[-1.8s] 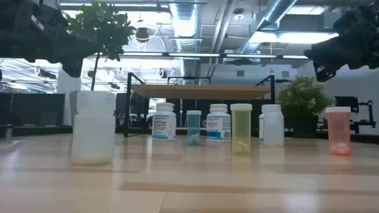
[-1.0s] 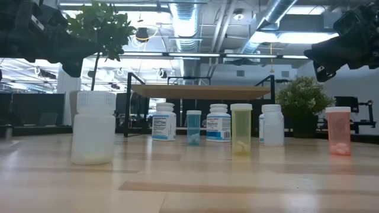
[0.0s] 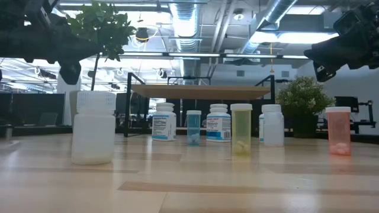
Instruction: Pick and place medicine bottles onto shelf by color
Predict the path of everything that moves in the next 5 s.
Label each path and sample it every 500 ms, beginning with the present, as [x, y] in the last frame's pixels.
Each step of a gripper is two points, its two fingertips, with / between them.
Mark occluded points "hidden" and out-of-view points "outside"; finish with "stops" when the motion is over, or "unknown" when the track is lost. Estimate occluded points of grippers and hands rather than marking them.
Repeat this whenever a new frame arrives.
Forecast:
robot's left gripper: [102, 51]/[102, 51] [103, 52]/[103, 52] [103, 34]/[103, 34] [127, 7]/[127, 7] [134, 12]/[134, 12] [133, 28]/[133, 28] [134, 28]/[134, 28] [133, 32]/[133, 22] [134, 39]/[135, 20] stops
robot's right gripper: [312, 51]/[305, 58] [311, 37]/[303, 46] outside outside [290, 5]/[289, 16] [286, 45]/[287, 49] [276, 73]/[276, 76] [280, 93]/[282, 96] [273, 97]/[277, 100] [267, 101]/[272, 104] [272, 112]/[277, 114]

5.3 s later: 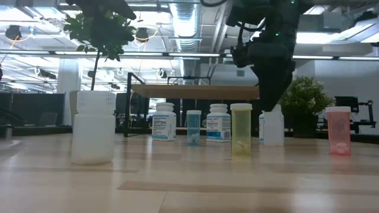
small white plastic bottle: [273, 125] [274, 125] [277, 125] [278, 125] [279, 125] [275, 114] [225, 51] [212, 74] [212, 78] stops
robot's right gripper: [264, 111]/[269, 113] [272, 120]/[277, 120] [273, 119]/[275, 120] [274, 119]/[279, 121] [278, 120]/[283, 121] [277, 104]/[279, 106] [225, 39]/[226, 44] [209, 68]/[212, 70] [212, 72]/[214, 73] [210, 71]/[213, 73] [211, 67]/[215, 71]

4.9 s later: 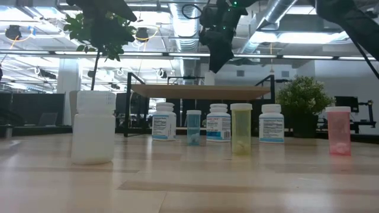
small white plastic bottle: hidden hidden hidden hidden [109, 134] [109, 134] [108, 134] [108, 134] [110, 133] [76, 97] [27, 107]
robot's left gripper: [134, 40]/[136, 22] [133, 40]/[133, 21] [96, 68]/[82, 56] [96, 105]/[81, 103] [102, 118]/[89, 121] [108, 118]/[92, 121] [111, 126]/[93, 130] [105, 134]/[89, 138] [102, 131]/[95, 132] [69, 93]/[62, 93] [11, 98]/outside
robot's right gripper: [210, 69]/[214, 73] [232, 34]/[236, 41] [293, 2]/[295, 15] outside/[314, 8] outside/[318, 3] outside/[319, 3] outside/[319, 3] outside/[319, 3] outside/[319, 3] outside/[317, 4] outside/[316, 4]

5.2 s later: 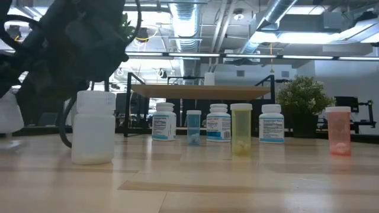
small white plastic bottle: [7, 111] [8, 120] [11, 131] stops
robot's left gripper: [10, 103]/outside [11, 110]/outside [31, 109]/outside [54, 73]/[33, 68] [7, 85]/[5, 81] outside outside outside outside outside [8, 110]/[2, 116]

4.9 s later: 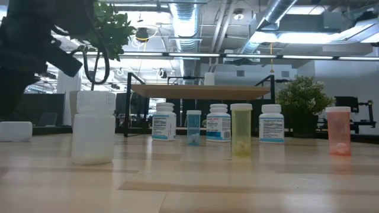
small white plastic bottle: [11, 131] [14, 131] [23, 125] [62, 93] [100, 60] [149, 47] [151, 49] [107, 83] [94, 102] [85, 122] [83, 126]
robot's left gripper: [7, 109]/[2, 116] outside outside [0, 112]/outside [65, 59]/[63, 57] [145, 53]/[145, 50] [135, 59]/[134, 56] [92, 90]/[86, 89] [79, 104]/[72, 104] [80, 104]/[70, 103] [80, 99]/[72, 98]

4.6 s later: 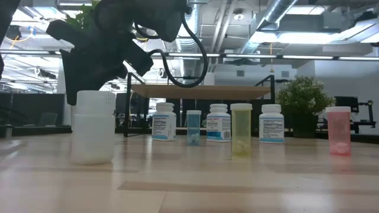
small white plastic bottle: [83, 126] [83, 126] [83, 126] [83, 126] [83, 126] [83, 126] [83, 126] [83, 126] [103, 96] [171, 4] hidden
robot's left gripper: [79, 104]/[70, 103] [84, 97]/[76, 95] [93, 99]/[85, 98] [85, 107]/[77, 106] [80, 98]/[78, 97] [80, 84]/[74, 81] [92, 100]/[78, 96] [91, 118]/[79, 119] [82, 107]/[77, 106] [167, 4]/outside outside
robot's right gripper: outside/[312, 4] outside/[312, 4] outside/[312, 4] outside/[314, 3] outside/[315, 3] outside/[315, 3] outside/[315, 3] outside/[315, 3] outside/[315, 3] outside outside

